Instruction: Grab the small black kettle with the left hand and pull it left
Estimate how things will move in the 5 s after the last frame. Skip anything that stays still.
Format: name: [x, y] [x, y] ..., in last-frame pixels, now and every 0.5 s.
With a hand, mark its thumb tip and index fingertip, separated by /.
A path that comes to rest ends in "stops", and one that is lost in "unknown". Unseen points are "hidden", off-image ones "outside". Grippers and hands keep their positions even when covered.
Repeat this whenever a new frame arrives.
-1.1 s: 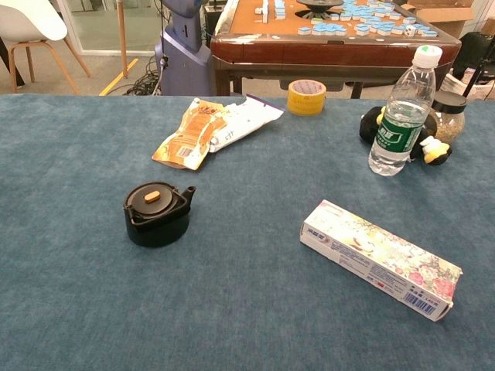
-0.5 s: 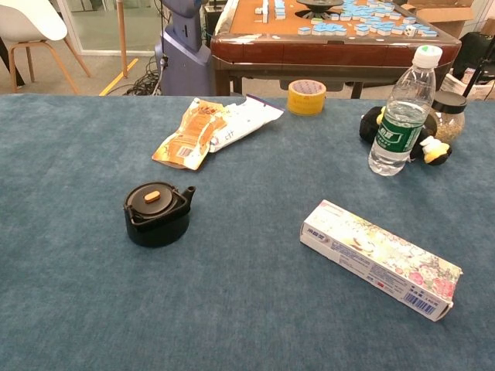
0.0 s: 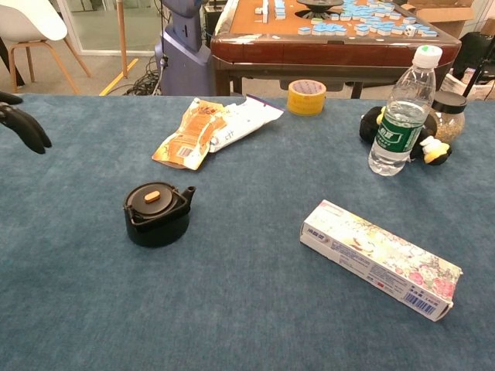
small black kettle: [158, 214] [158, 214] [158, 214] [155, 210] [149, 198] [144, 188] [144, 188] [144, 188] [144, 188] [136, 189] [130, 189]
five-fingered robot hand: [0, 193]/[43, 152] [70, 241]/[123, 199] [122, 272]/[158, 229] [133, 278]/[160, 237] [105, 264]/[132, 220] [78, 240]/[107, 194] [98, 210]/[118, 168] [139, 212]/[141, 184] [140, 213]/[133, 188] [123, 207]/[112, 186] [117, 208]/[107, 189]

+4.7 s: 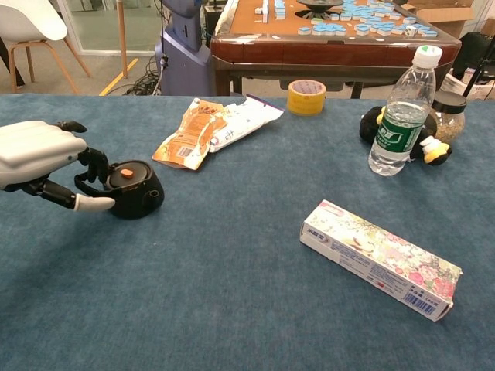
small black kettle: [131, 189] [130, 189] [129, 191] [128, 192] [126, 194] [124, 200] [113, 212] [84, 214] [54, 199] [43, 189] [41, 187]
five-fingered robot hand: [113, 202]/[103, 183] [119, 212]/[111, 193] [118, 223]/[108, 200] [120, 228]/[90, 209] [125, 234]/[82, 214] [131, 227]/[79, 214] [132, 200]/[82, 202] [114, 173]/[66, 181] [82, 145]/[36, 155] [65, 134]/[23, 144] [60, 137]/[24, 144]

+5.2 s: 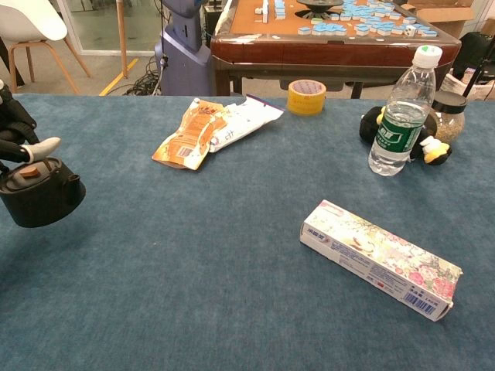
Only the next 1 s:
five-fingered robot hand: [59, 141]/[28, 147] [58, 147]/[38, 150] [55, 148]/[36, 151]

